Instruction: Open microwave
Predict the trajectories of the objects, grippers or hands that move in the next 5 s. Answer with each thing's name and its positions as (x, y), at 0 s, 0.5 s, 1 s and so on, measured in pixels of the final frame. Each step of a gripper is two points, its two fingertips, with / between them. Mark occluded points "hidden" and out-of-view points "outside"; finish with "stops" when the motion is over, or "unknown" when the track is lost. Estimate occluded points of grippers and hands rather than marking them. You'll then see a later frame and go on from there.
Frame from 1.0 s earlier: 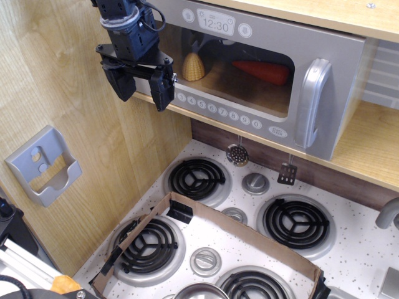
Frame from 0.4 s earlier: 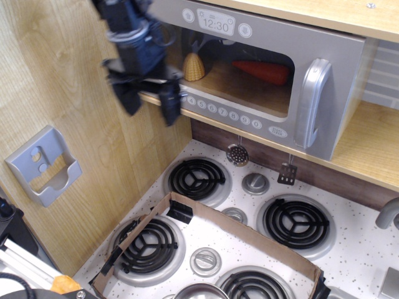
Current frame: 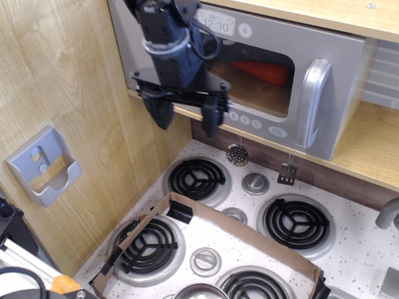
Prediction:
grey microwave door with handle: (232, 72) (232, 72) (232, 72) (232, 72) (232, 72) (224, 84) (215, 92) (212, 94) (215, 93) (215, 93) (207, 100)
black robot gripper: (164, 130)/(211, 138) (214, 133)/(265, 144) (254, 132)/(303, 143) (272, 122)/(310, 131) (291, 112)/(317, 118) (265, 137)/(292, 144) (248, 167)/(296, 174) (279, 201)/(346, 207) (365, 186)/(398, 199) (335, 150)/(390, 169) (276, 135)/(327, 150)

